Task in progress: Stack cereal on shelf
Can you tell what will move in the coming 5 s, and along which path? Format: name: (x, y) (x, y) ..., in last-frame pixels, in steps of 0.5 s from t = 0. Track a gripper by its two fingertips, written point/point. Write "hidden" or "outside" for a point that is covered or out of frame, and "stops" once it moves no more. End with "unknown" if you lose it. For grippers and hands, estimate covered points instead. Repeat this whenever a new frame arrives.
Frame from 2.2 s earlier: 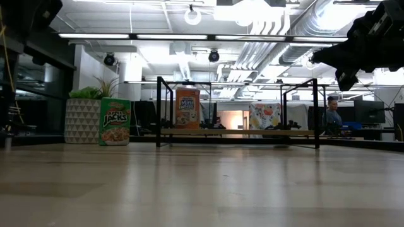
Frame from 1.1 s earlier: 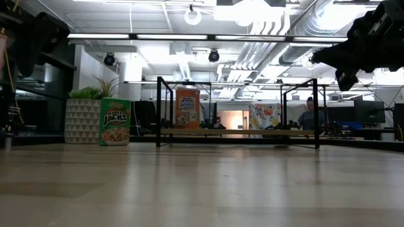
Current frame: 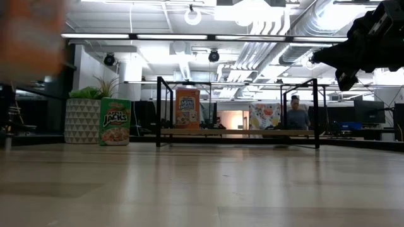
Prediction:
orange Mini-Wheats cereal box: (30, 33) (193, 0) (192, 38) (191, 77) (188, 100) (188, 106) stops
robot's left gripper: outside outside (198, 69)/(198, 71) (190, 81)/(191, 81) (188, 86)/(189, 85) (189, 95)/(190, 95) (189, 96)/(189, 96) (188, 95)/(189, 96) (186, 74)/(188, 73) (180, 28)/(179, 18) (150, 11)/outside

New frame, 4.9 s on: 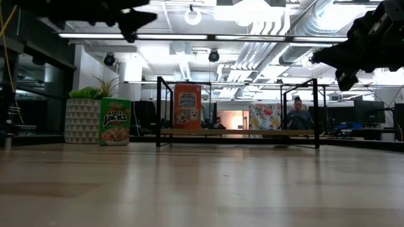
blue Frosted Flakes cereal box: hidden hidden hidden hidden hidden hidden hidden hidden hidden (244, 38) (235, 60)
robot's left gripper: (157, 17)/(150, 3) outside outside outside outside outside outside outside outside stops
robot's right gripper: (314, 56)/(314, 56) (313, 53)/(313, 53) outside (263, 2)/(263, 8) (385, 9)/outside outside outside outside outside (250, 19)/(257, 26) (242, 64)/(244, 65)

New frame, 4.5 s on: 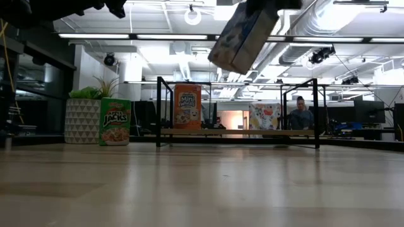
blue Frosted Flakes cereal box: (244, 38) (235, 60) (226, 82) (218, 104) (215, 104) (214, 107) stops
robot's right gripper: (250, 19)/(257, 26) (242, 64)/(244, 65) (225, 86)/(226, 84) (219, 93)/(218, 91) (217, 93)/(216, 91) (215, 93)/(214, 89) (216, 92)/(215, 88) (217, 90)/(215, 86) (220, 72)/(220, 70) (215, 74)/(215, 74) (212, 96)/(212, 96)

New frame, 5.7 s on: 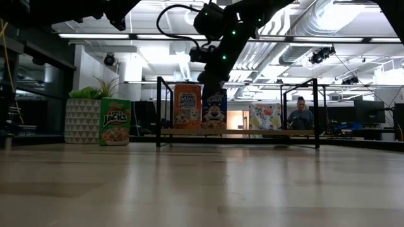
robot's right gripper: (203, 97)/(203, 97) (198, 96)/(198, 96) (197, 93)/(197, 93) (212, 86)/(212, 86) (267, 41)/(267, 41) (280, 44)/(280, 44) (278, 44)/(278, 44) stops

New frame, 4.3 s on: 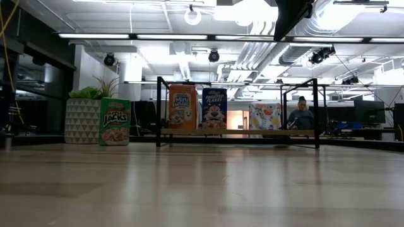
blue Frosted Flakes cereal box: hidden hidden hidden (0, 32) (159, 24) (204, 55) (213, 85) (213, 96) (213, 105) stops
robot's left gripper: outside outside outside outside (187, 12)/(181, 13) (212, 48)/(210, 49) (215, 77)/(214, 78) (216, 95)/(215, 96) (215, 97)/(214, 98) (216, 96)/(215, 97) (215, 89)/(214, 91)
robot's right gripper: (276, 43)/(276, 43) (276, 42)/(276, 42) (276, 42)/(276, 42) (273, 42)/(273, 42) (271, 41)/(271, 41) (270, 41)/(270, 41) (270, 41)/(270, 41) (270, 41)/(270, 41) (267, 39)/(267, 39) stops

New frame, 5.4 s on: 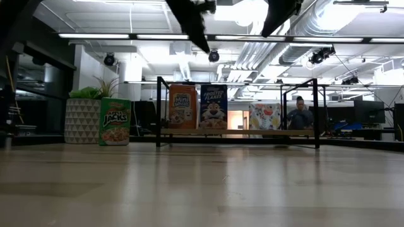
robot's left gripper: (210, 55)/(210, 55) (181, 18)/(178, 8) (142, 61)/(142, 55) (122, 94)/(123, 94) (119, 101)/(120, 101) (121, 100)/(122, 101) (120, 100)/(121, 101) (119, 99)/(118, 102) (118, 102)/(119, 104) (115, 116)/(115, 118) (115, 116)/(116, 118)

